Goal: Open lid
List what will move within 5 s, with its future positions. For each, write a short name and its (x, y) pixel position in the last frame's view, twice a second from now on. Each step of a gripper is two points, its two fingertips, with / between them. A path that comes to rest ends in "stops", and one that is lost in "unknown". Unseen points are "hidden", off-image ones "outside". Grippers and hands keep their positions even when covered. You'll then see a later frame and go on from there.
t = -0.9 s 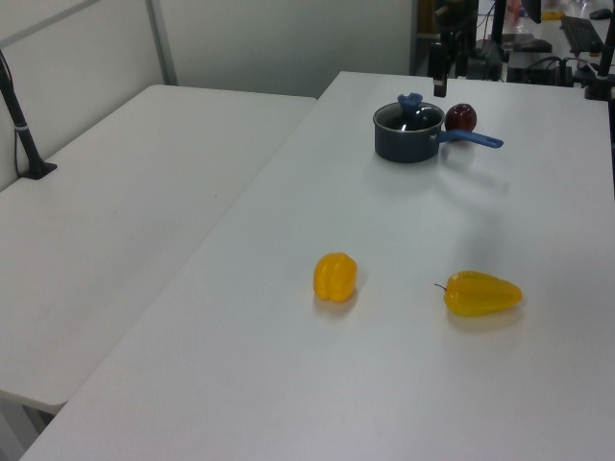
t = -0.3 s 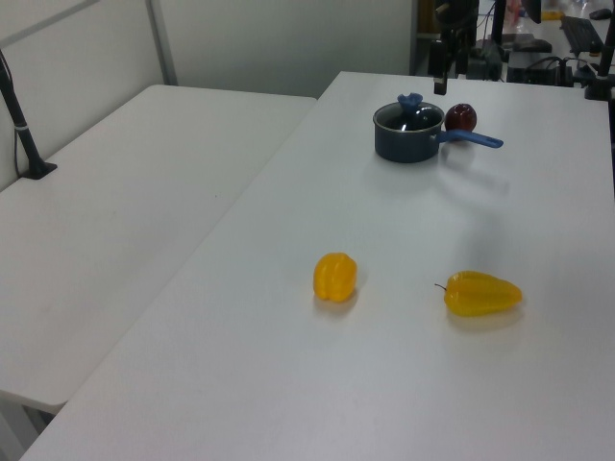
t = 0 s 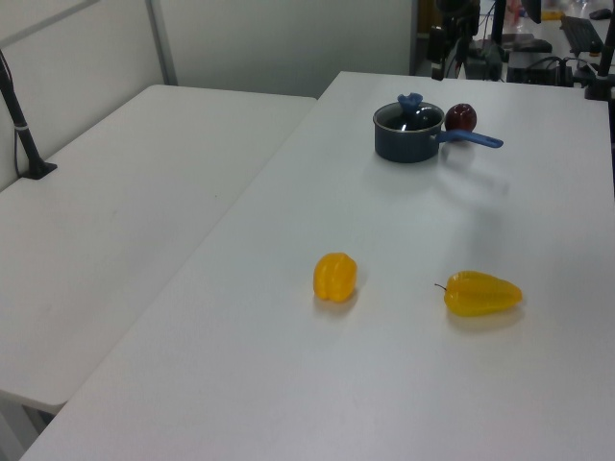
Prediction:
glass lid with blue knob: (409, 115) (409, 115) (409, 115) (409, 115) (408, 116) (407, 109) (401, 100) (381, 136) (370, 197) (366, 223) (363, 228)
gripper: (459, 62)/(437, 79) (453, 54)/(428, 67) (436, 73)/(411, 84) (424, 92)/(399, 103) (421, 98)/(400, 108) (415, 98)/(399, 106) (420, 74)/(402, 81) (389, 116)/(368, 124) (383, 185)/(362, 197) (374, 203)/(354, 215) (374, 207)/(355, 220)

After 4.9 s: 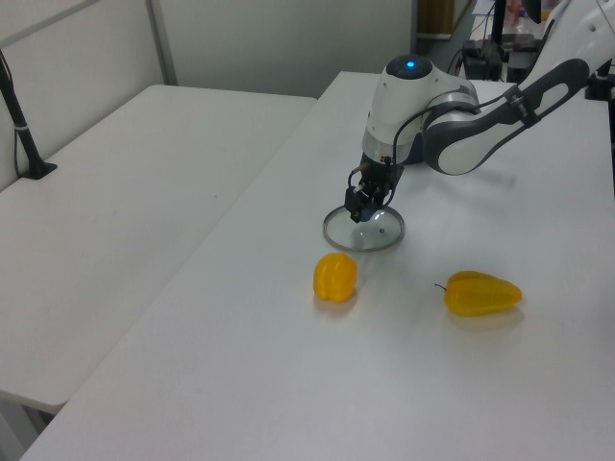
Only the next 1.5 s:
gripper: (374, 207)/(355, 219) (379, 200)/(351, 219) (414, 145)/(392, 170) (474, 67)/(457, 86)

